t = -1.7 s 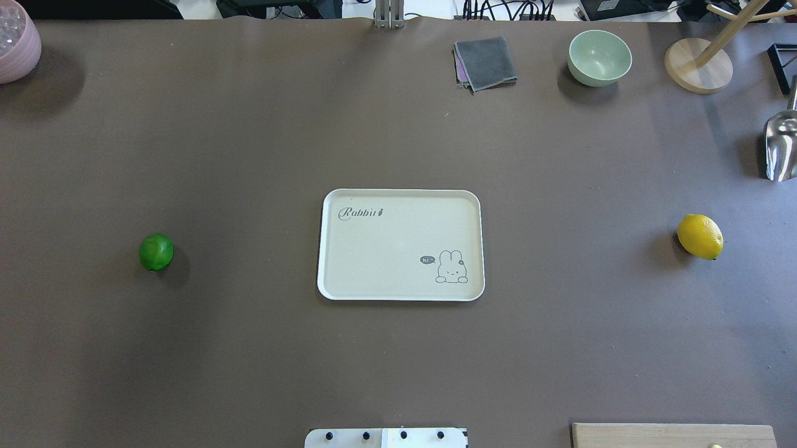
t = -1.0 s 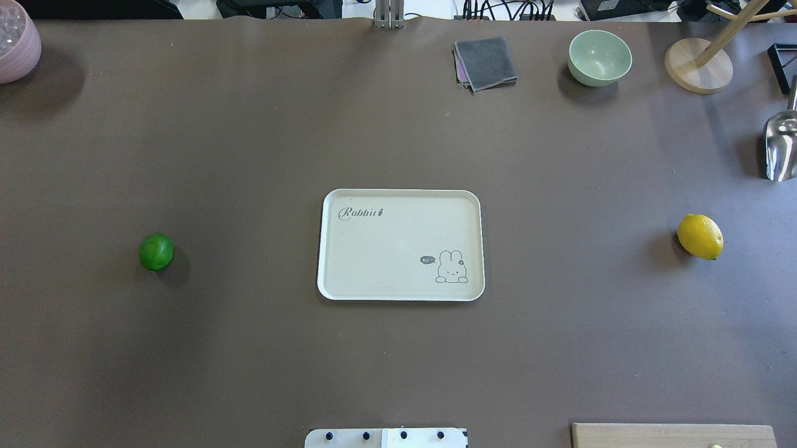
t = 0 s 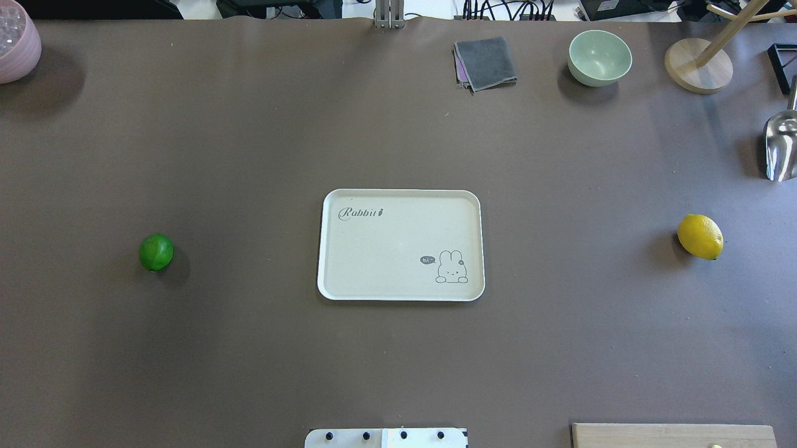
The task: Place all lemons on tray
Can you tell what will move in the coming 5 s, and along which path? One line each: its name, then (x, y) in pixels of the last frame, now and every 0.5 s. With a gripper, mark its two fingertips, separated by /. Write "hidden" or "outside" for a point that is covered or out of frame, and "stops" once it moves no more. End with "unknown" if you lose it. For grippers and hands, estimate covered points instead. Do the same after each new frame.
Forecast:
green lime: (156, 251) (156, 251) (156, 251) (156, 251) (156, 251) (156, 251) (156, 251) (156, 251) (161, 250) (188, 239) (280, 229)
robot's left gripper: outside outside outside outside outside (51, 199)/(90, 212) (112, 225)/(150, 238) (131, 240)/(168, 252) (145, 247)/(172, 255) (178, 235)/(198, 241) (269, 227)/(290, 229)
robot's right gripper: outside outside outside outside (762, 176)/outside (747, 182)/outside stops

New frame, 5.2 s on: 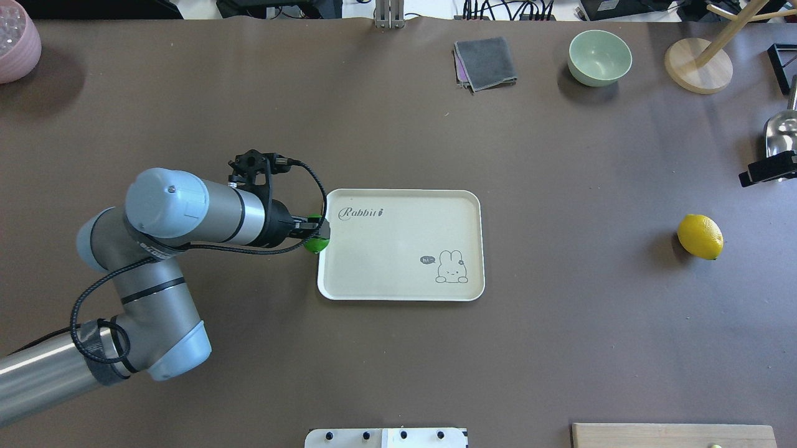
green lime: (316, 234) (344, 241) stops
yellow lemon: (700, 236) (700, 236) (700, 236) (700, 236) (700, 236) (700, 236) (700, 236) (669, 225) (587, 206) (480, 215) (450, 222)
robot's left gripper: (304, 232)/(326, 233) (321, 235)/(358, 236) (252, 203)/(293, 209) (122, 154)/(158, 170) (90, 150)/(125, 168) stops
robot's right gripper: (744, 180)/(795, 173) (743, 180)/(794, 172) (739, 180)/(788, 171) (718, 197)/(762, 185) (693, 225)/(736, 208) (692, 239)/(734, 223) (685, 245)/(724, 230) (669, 233)/(697, 222) (572, 210)/(600, 205) (466, 218)/(496, 219) (431, 222)/(477, 225)

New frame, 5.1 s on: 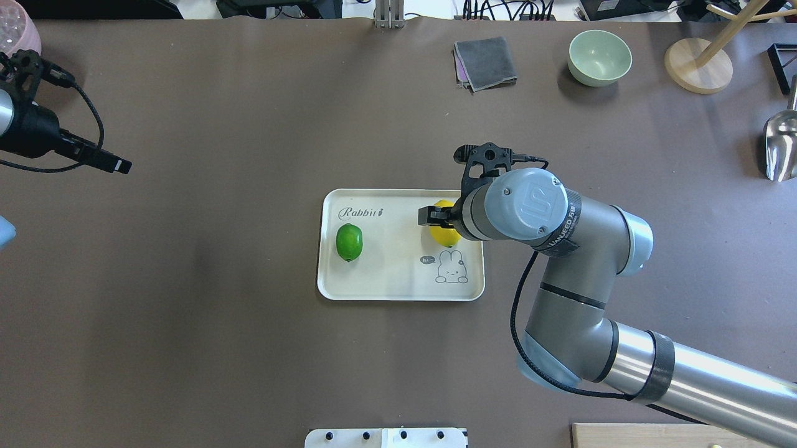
robot's left gripper: (93, 150)/(128, 168) (92, 151)/(127, 169) (54, 145)/(88, 166) outside outside outside outside outside outside outside outside
robot's right gripper: (433, 220)/(479, 222) (493, 188)/(543, 184) (662, 154)/(714, 136) outside outside outside outside outside outside outside outside

